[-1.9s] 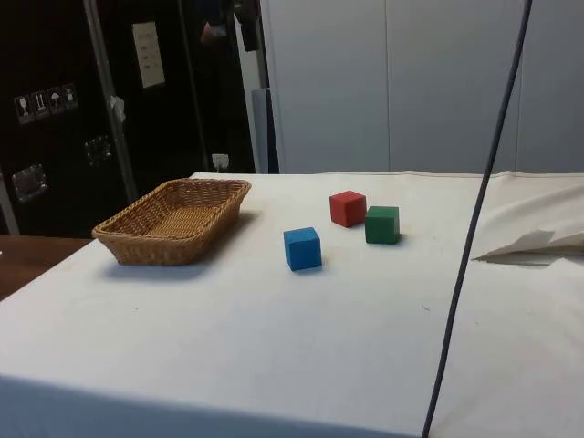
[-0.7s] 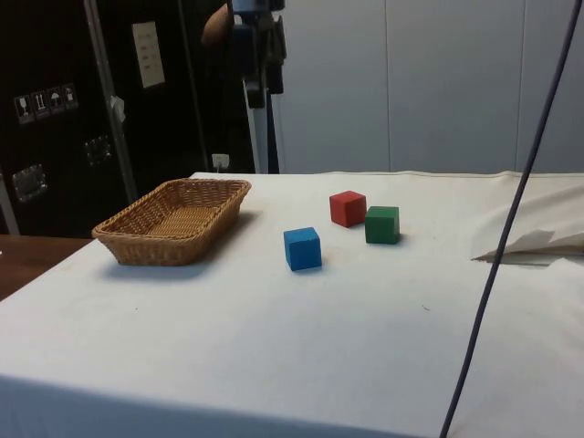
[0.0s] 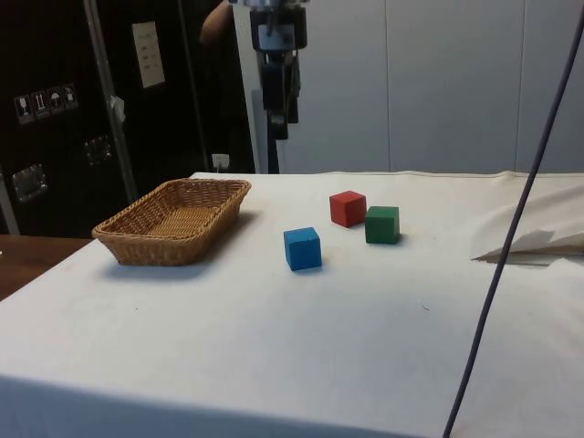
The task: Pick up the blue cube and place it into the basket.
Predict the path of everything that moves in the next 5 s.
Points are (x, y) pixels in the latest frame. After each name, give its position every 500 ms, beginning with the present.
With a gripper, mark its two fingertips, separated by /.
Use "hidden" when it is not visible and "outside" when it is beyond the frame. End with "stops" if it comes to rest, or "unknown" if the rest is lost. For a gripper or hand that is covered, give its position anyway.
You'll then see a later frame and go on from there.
blue cube: (302, 249) (302, 249) (302, 249) (302, 249) (302, 249) (302, 249) (301, 247) (290, 235) (273, 215) (256, 194) (242, 174)
black robot gripper: (279, 139)/(291, 122) (288, 165)/(292, 147) (297, 190)/(296, 170) (299, 214)/(296, 192) (303, 243)/(298, 219) (306, 266)/(301, 244) (303, 264)/(300, 248) (291, 251)/(289, 236) (273, 231)/(273, 216) (256, 209)/(258, 196) (241, 189)/(244, 176)

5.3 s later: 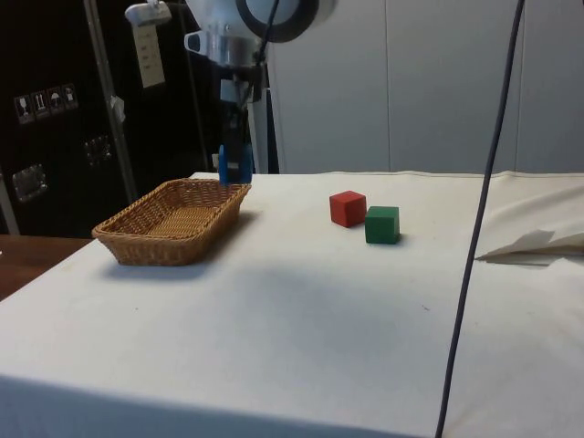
blue cube: (235, 164) (220, 151) (205, 147) (189, 144) (184, 148) (185, 163) (183, 179) (181, 192) (183, 202) (184, 207) (184, 209)
black robot gripper: (233, 178)/(238, 166) (216, 165)/(224, 154) (199, 161)/(210, 150) (182, 158)/(196, 148) (177, 162)/(191, 152) (177, 177)/(192, 168) (176, 192)/(191, 183) (173, 205)/(188, 196) (175, 215)/(191, 207) (174, 217)/(192, 207) (171, 213)/(193, 201)

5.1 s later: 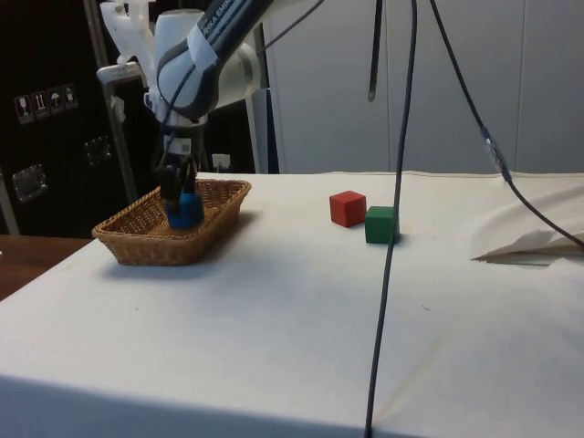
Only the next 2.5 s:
black robot gripper: (171, 213)/(193, 200) (178, 196)/(201, 184) (185, 180)/(209, 168) (193, 163)/(216, 152) (205, 148)/(229, 138) (217, 133)/(242, 124)

